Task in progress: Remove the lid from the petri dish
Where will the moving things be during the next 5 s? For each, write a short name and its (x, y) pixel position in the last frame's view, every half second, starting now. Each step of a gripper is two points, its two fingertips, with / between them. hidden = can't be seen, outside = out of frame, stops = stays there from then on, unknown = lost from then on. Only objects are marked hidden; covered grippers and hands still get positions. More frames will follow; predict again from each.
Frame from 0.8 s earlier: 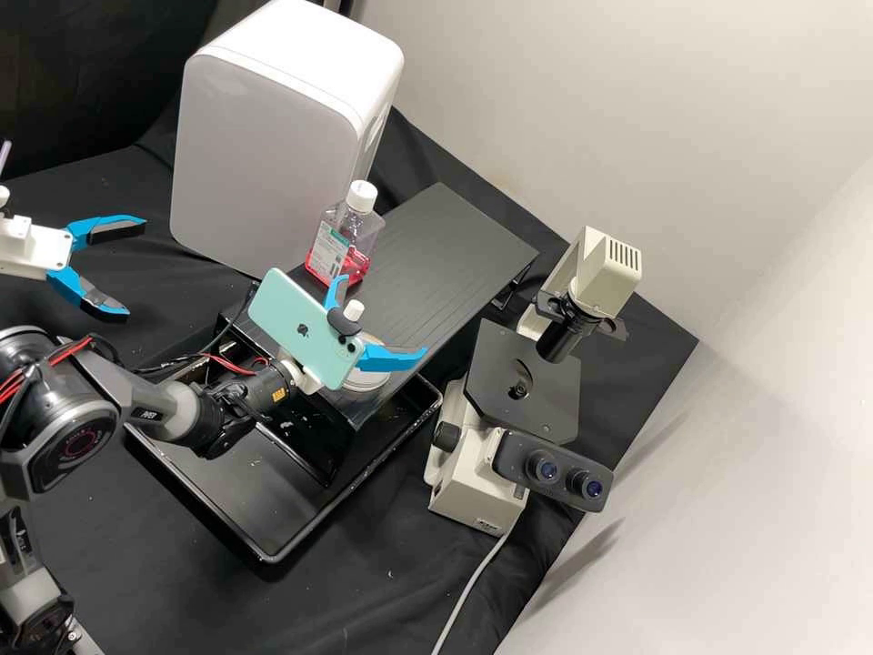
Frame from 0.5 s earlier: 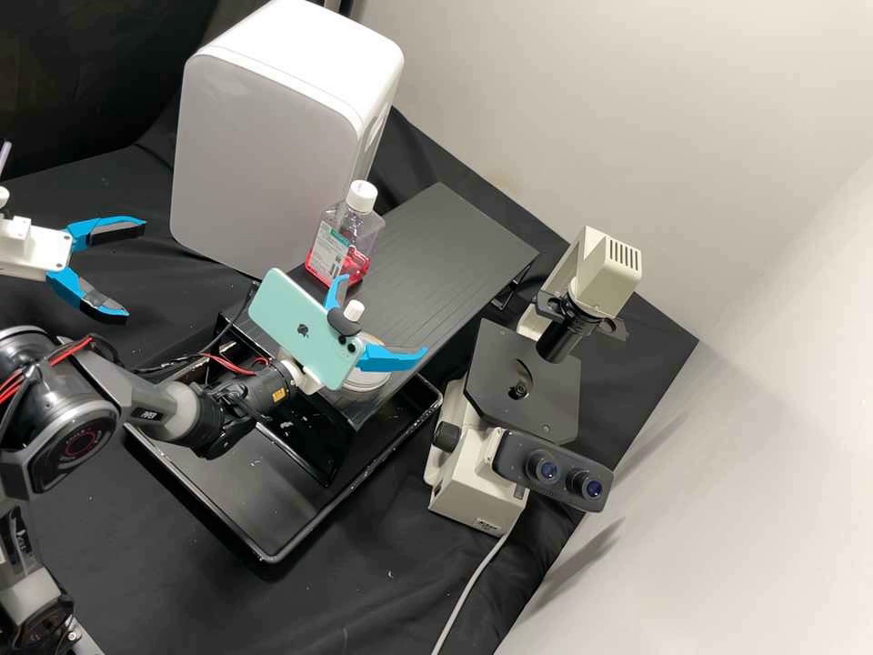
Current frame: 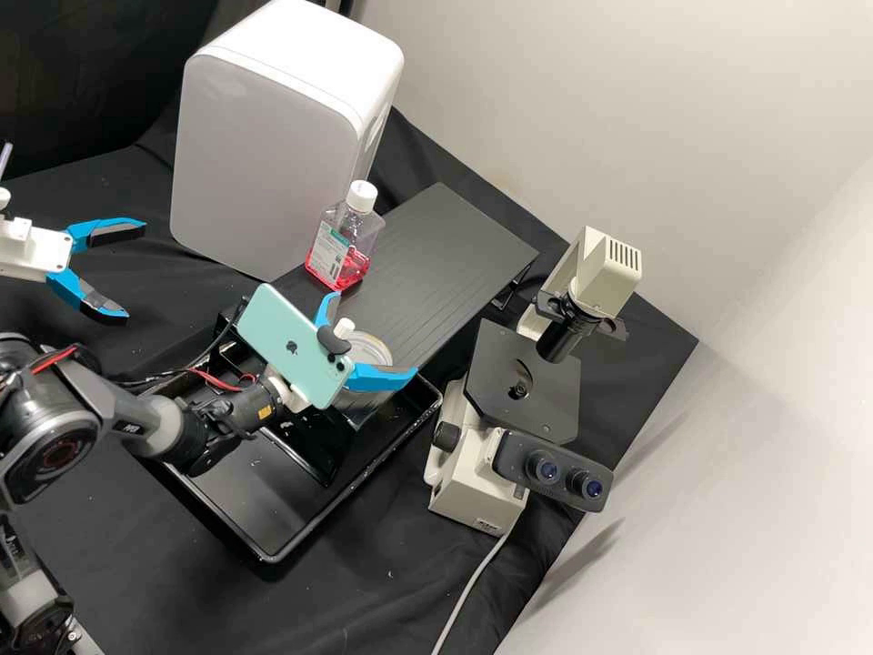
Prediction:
clear petri dish lid: (359, 360) (359, 360) (359, 360) (359, 360) (360, 360) (363, 361) (366, 362) (366, 361) (369, 356) (370, 348) (332, 316)
robot's right gripper: (411, 376)/(340, 301) (401, 399)/(331, 321) (399, 408)/(333, 328) (393, 391)/(349, 338) (392, 386)/(347, 334) (392, 386)/(347, 334) (400, 378)/(353, 321) (360, 334)/(305, 286) (352, 342)/(298, 297) (360, 361)/(279, 295) (361, 363)/(281, 296)

